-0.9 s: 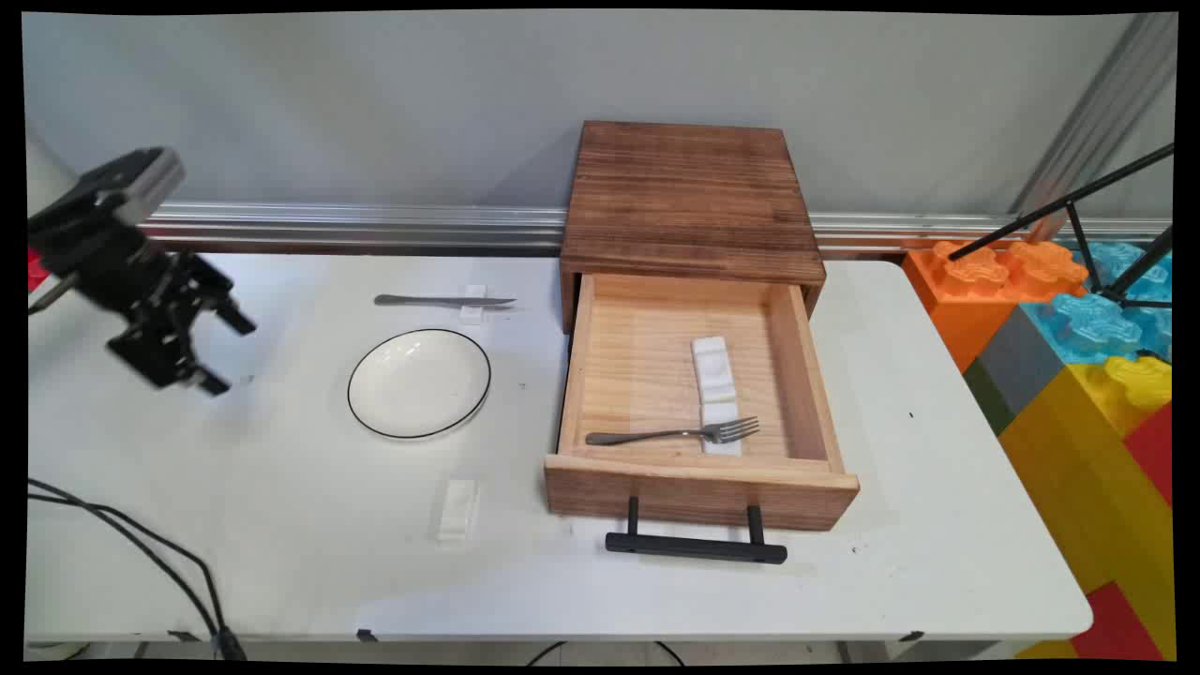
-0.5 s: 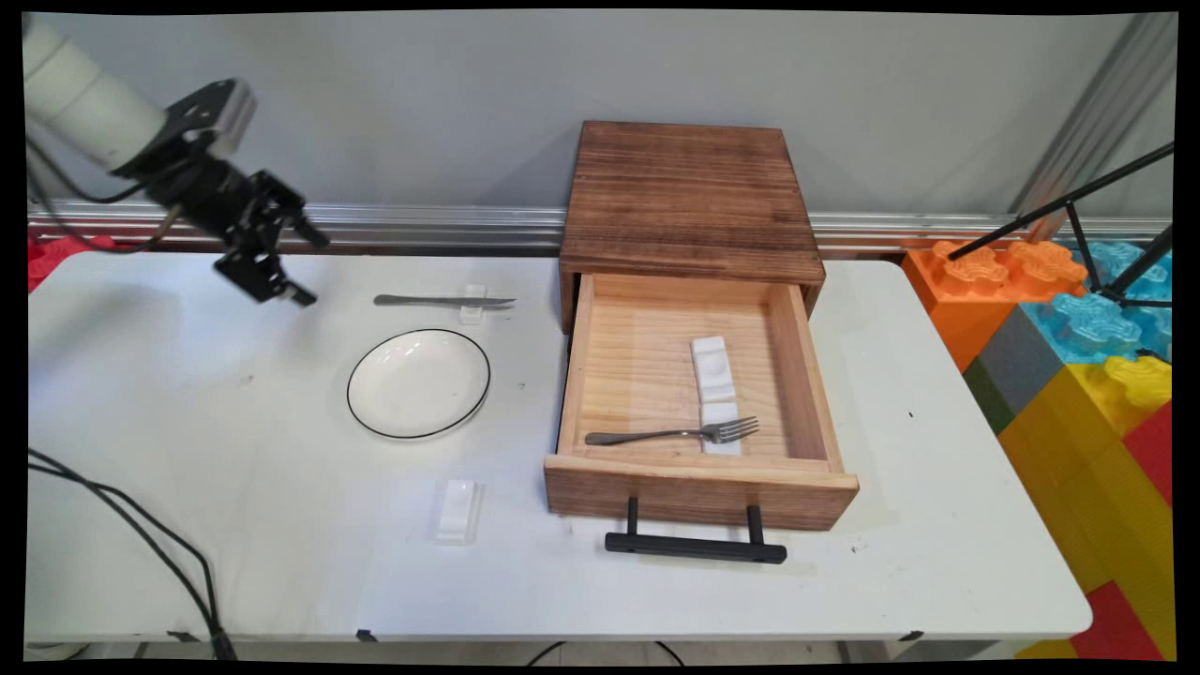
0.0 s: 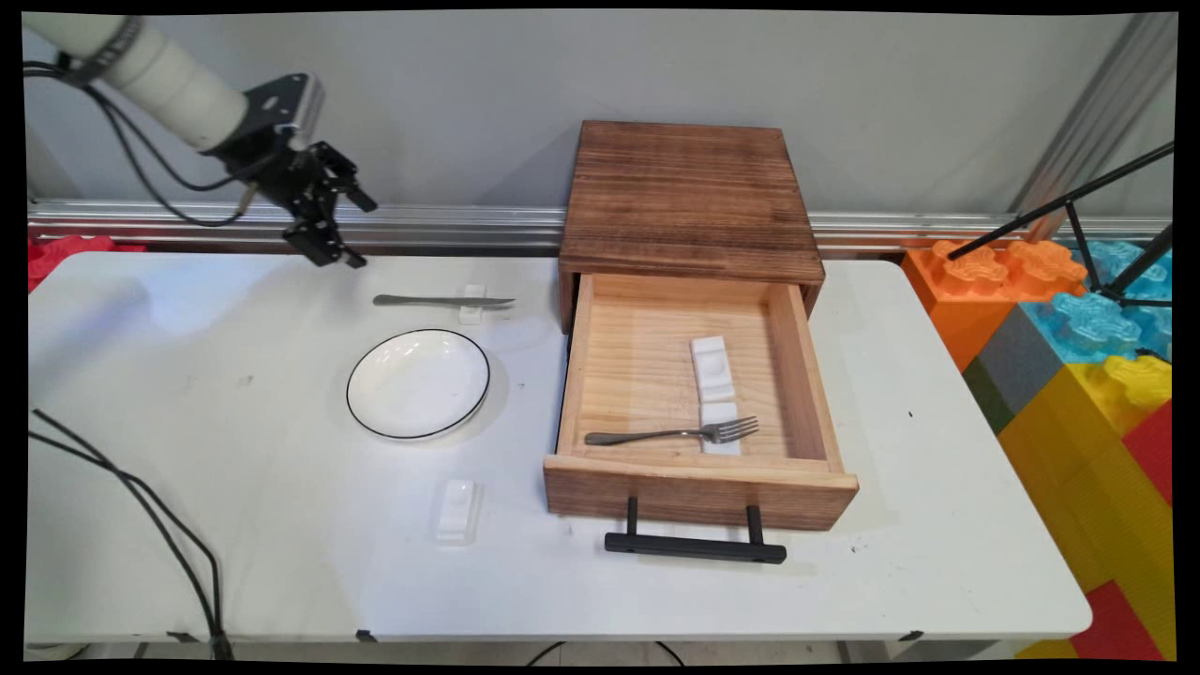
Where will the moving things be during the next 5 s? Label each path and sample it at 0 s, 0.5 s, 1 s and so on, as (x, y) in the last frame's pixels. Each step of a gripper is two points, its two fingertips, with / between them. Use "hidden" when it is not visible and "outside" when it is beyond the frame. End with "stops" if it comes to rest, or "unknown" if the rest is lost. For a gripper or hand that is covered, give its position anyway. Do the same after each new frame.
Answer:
robot gripper: (362, 264)/(373, 206) (395, 273)/(405, 219) (416, 292)/(423, 241) (432, 308)/(437, 259) (438, 314)/(443, 265) (440, 315)/(446, 268) (441, 315)/(446, 268) (441, 315)/(446, 273) (442, 306)/(444, 297) stops

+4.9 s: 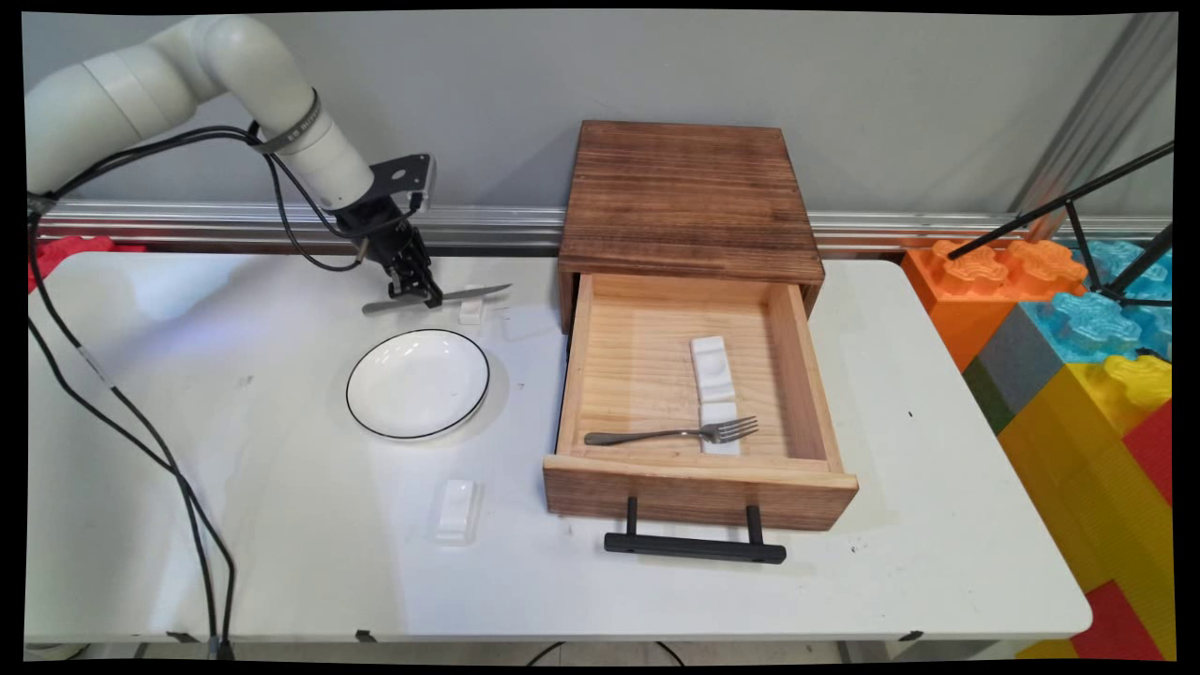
metal table knife: (435, 298) (423, 278) (411, 251) (430, 232) (496, 223) (565, 220) (641, 242) (671, 290) (688, 325) (692, 345) (692, 360)
robot gripper: (437, 304)/(439, 294) (423, 285)/(427, 276) (413, 259)/(416, 248) (430, 240)/(434, 229) (496, 232)/(501, 219) (564, 230)/(569, 217) (637, 253)/(641, 240) (669, 300)/(673, 289) (689, 333)/(692, 322) (694, 353)/(698, 342) (694, 367)/(698, 358)

